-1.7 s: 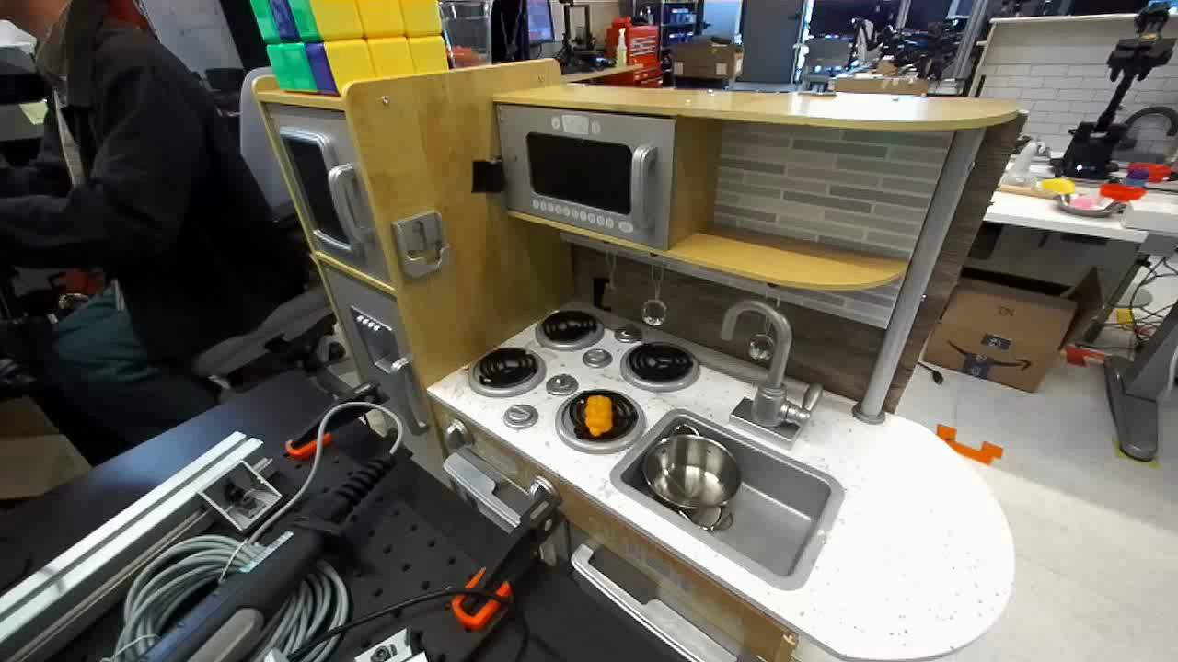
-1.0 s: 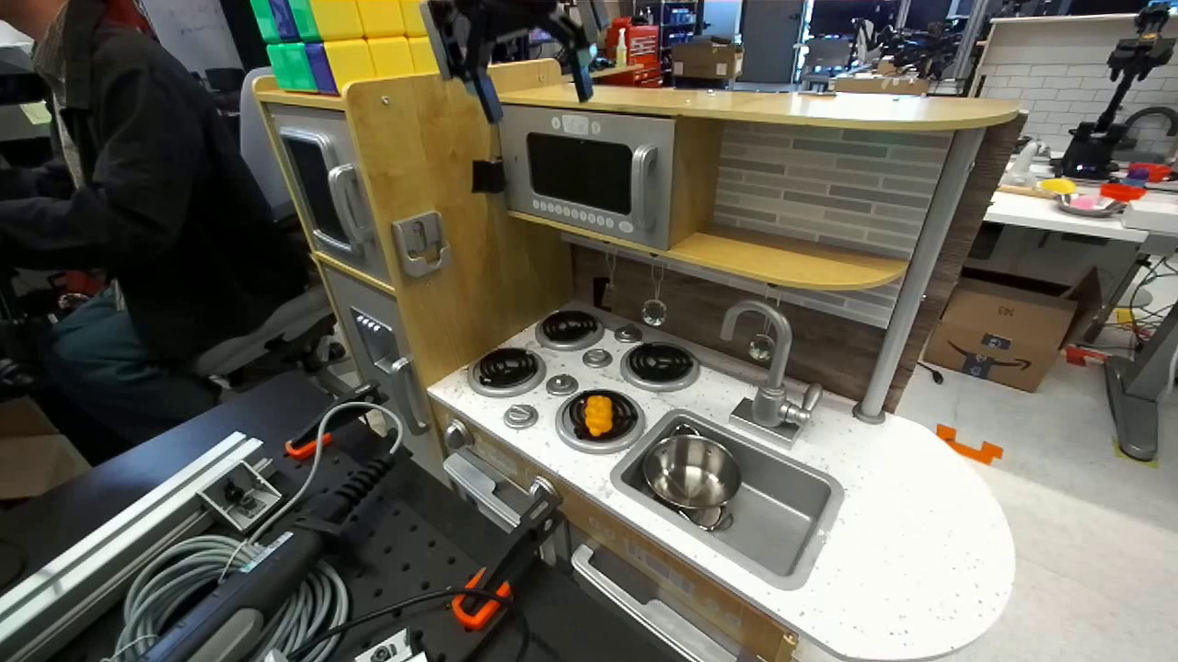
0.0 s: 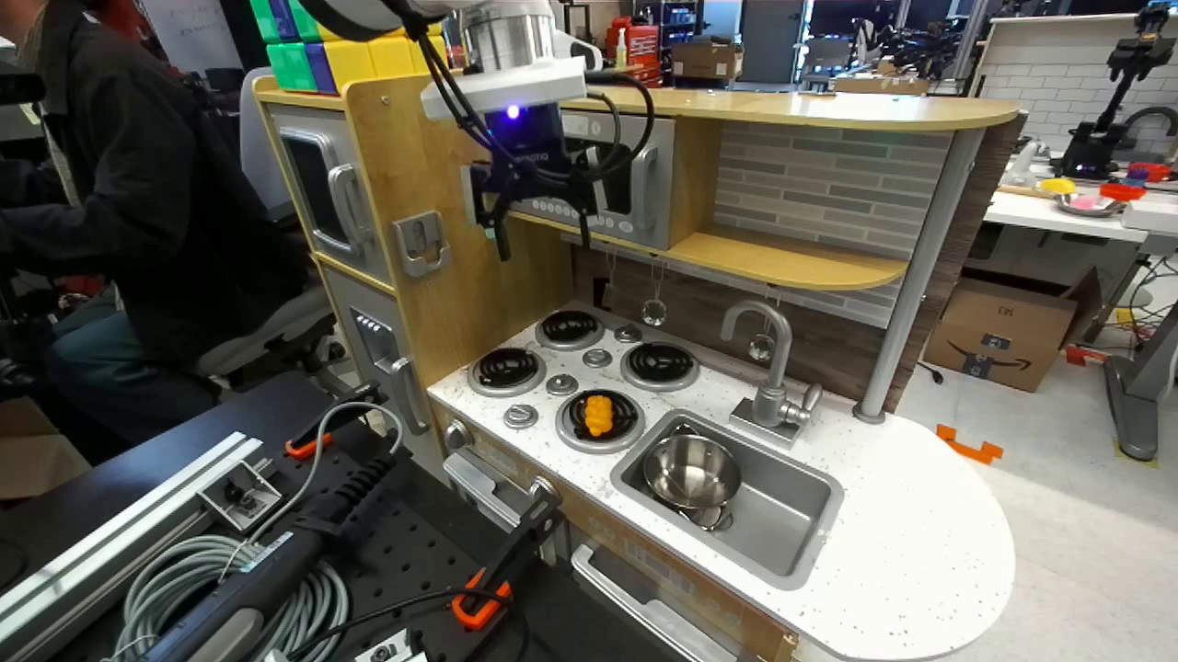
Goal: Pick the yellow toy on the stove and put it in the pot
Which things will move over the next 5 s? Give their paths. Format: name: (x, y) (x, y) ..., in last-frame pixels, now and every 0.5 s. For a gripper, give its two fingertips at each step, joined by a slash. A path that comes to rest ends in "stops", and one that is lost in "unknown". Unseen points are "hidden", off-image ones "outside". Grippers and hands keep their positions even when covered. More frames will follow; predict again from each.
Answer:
gripper: (587, 253)/(513, 262) (619, 359)/(546, 361) (634, 369)/(564, 370) (642, 399)/(575, 394) (682, 434)/(616, 426) (688, 439)/(620, 430) (649, 430)/(580, 428) (606, 400)/(544, 404) (607, 403)/(545, 408) (596, 405)/(539, 408) (601, 397)/(548, 404)

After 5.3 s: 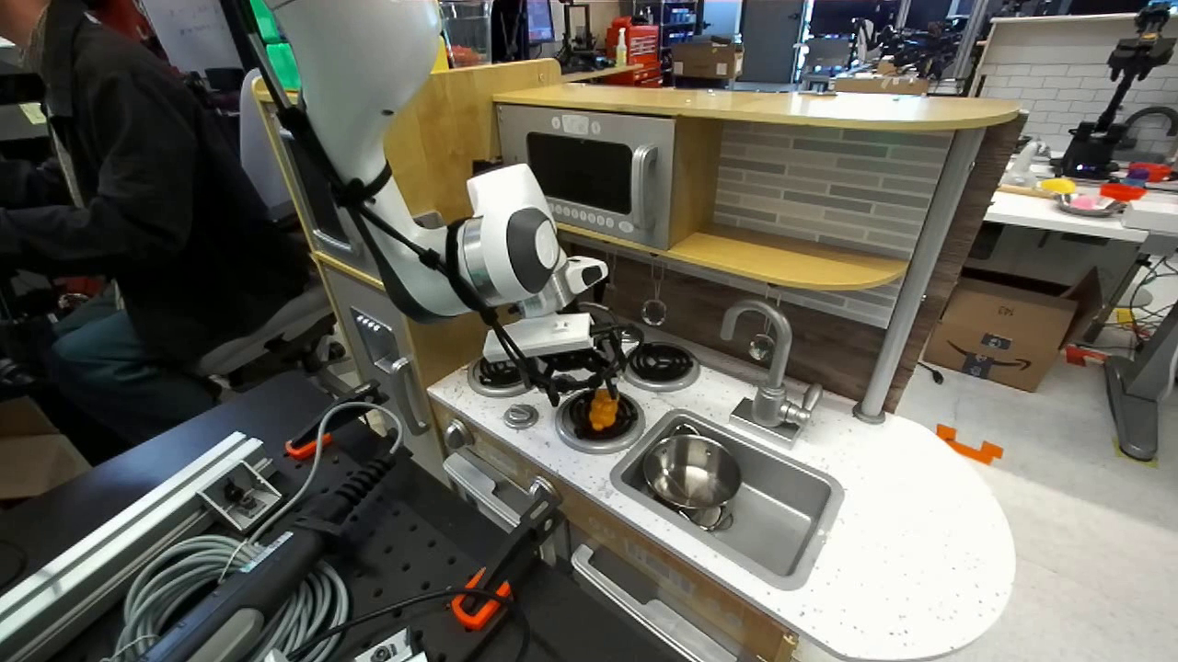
yellow-orange toy: (604, 408) (601, 410) (592, 407) (598, 410) (636, 438) (659, 448) (679, 462) (689, 485) stops
gripper: (613, 394)/(559, 402) (628, 405)/(575, 411) (599, 416)/(577, 419) (611, 425)/(596, 426) (661, 464)/(644, 462) (668, 471)/(652, 468) (694, 481)/(679, 478) (709, 499)/(674, 491) (724, 476)/(666, 462) (722, 439)/(661, 422) (701, 395)/(634, 377)

